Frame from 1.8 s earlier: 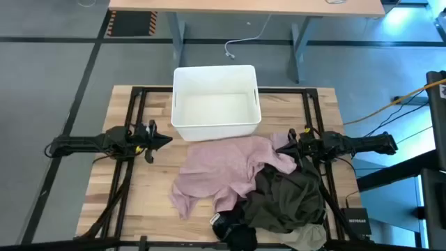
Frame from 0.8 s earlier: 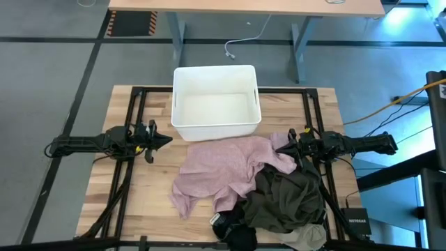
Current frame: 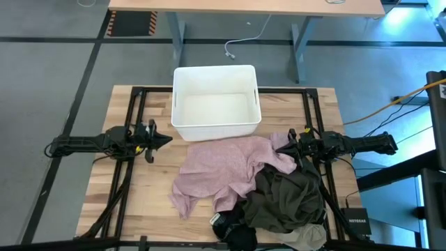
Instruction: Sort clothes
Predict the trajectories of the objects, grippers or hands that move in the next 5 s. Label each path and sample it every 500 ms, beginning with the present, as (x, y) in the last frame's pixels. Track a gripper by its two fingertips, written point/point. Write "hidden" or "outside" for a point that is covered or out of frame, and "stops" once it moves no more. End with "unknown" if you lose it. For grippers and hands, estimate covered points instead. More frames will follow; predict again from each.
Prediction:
pink shirt: (226, 169) (226, 169) (226, 169) (226, 169) (226, 169) (226, 169) (227, 169) (227, 169) (228, 170) (232, 170) (236, 151)
robot's left gripper: (173, 139)/(173, 140) (165, 129)/(165, 130) (162, 115)/(162, 116) (207, 108)/(208, 110) (237, 119)/(238, 132) (234, 170)/(230, 182) (237, 170)/(234, 182) (236, 155)/(236, 166) (235, 165)/(234, 167) (244, 170)/(244, 170) (246, 134)/(246, 134)

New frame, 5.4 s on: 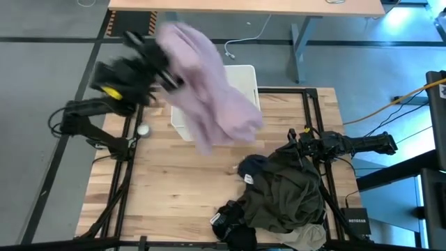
pink shirt: (209, 91) (180, 82) (244, 79) (239, 89) (227, 97) (217, 102) stops
robot's left gripper: (172, 33)/(172, 33) (203, 28)/(203, 29) (227, 33)/(227, 33) (215, 43)/(215, 44) (195, 82)/(199, 89) (209, 108)/(210, 118) (206, 131)/(205, 142) (201, 140)/(199, 151) (202, 129)/(200, 141) stops
robot's right gripper: (276, 152)/(276, 151) (276, 152)/(276, 151) (276, 152)/(276, 151) (276, 152)/(276, 151) (276, 152)/(276, 151) (276, 149)/(275, 148) (276, 148)/(276, 147) (293, 126)/(292, 125) (267, 135)/(267, 134) (245, 166)/(245, 164) (250, 168)/(252, 156)

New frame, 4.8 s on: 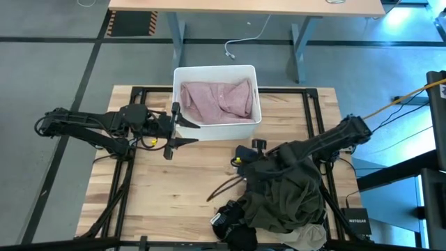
navy garment: (249, 165) (249, 165) (247, 166) (243, 167) (233, 155) (225, 126) (228, 92) (229, 94) (224, 102) stops
robot's right gripper: (247, 168)/(247, 162) (249, 173)/(251, 157) (248, 178)/(249, 165) (240, 168)/(240, 166) (221, 161)/(221, 158) (219, 126)/(220, 123) (223, 70)/(226, 67) (232, 81)/(239, 73) (238, 123)/(241, 113) (237, 187)/(235, 176) (235, 234)/(230, 223)

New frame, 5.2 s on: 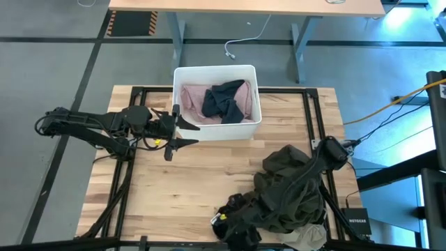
black garment with white tag: (234, 226) (231, 212) (224, 182) (226, 137) (228, 88) (231, 96) (238, 111) (234, 120) (233, 122) (231, 121) (227, 118)
robot's right gripper: (237, 232)/(233, 221) (235, 198)/(232, 191) (229, 178)/(229, 178) (231, 124)/(231, 124) (235, 60)/(236, 60) (224, 89)/(231, 82) (240, 108)/(246, 96) (264, 170)/(267, 156) (259, 161)/(265, 148) (230, 144)/(235, 132) (228, 134)/(233, 121)

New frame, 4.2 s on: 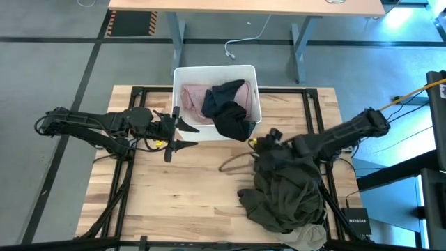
black garment with white tag: (233, 122) (229, 120) (226, 117) (222, 115) (222, 115) (222, 115) (222, 115) (222, 115) (222, 115) (222, 115) hidden
dark olive garment: (285, 194) (285, 194) (285, 194) (285, 194) (285, 194) (285, 194) (285, 191) (285, 187) (279, 184) (275, 182) (263, 167)
robot's right gripper: (250, 156)/(256, 144) (224, 117)/(232, 107) (242, 168)/(244, 154) (281, 210)/(285, 198) (288, 218)/(296, 208) (272, 198)/(280, 187) (274, 206)/(278, 193) (276, 200)/(278, 190) (258, 192)/(258, 191) (246, 174)/(246, 173) (239, 115)/(240, 114)

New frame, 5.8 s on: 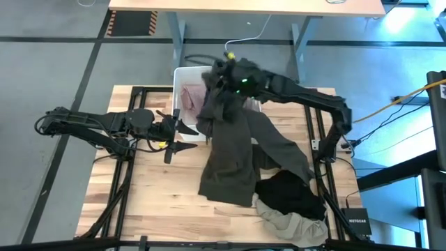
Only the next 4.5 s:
dark olive garment: (240, 144) (241, 146) (241, 146) (241, 144) (240, 142) (234, 146) (229, 146) (232, 133) (237, 124) (241, 122)
robot's left gripper: (198, 134)/(197, 145) (198, 135)/(197, 145) (198, 135)/(197, 145) (198, 135)/(197, 145) (198, 135)/(197, 145) (198, 135)/(197, 145) (198, 135)/(197, 145) (198, 133)/(197, 143) (198, 132)/(197, 142) (183, 110)/(187, 119)
robot's right gripper: (212, 77)/(217, 72) (230, 111)/(236, 98) (252, 168)/(255, 155) (242, 165)/(246, 155) (239, 157)/(243, 148) (234, 166)/(234, 164) (214, 171)/(214, 170) (201, 118)/(202, 117) (219, 77)/(222, 74) (231, 76)/(238, 69)

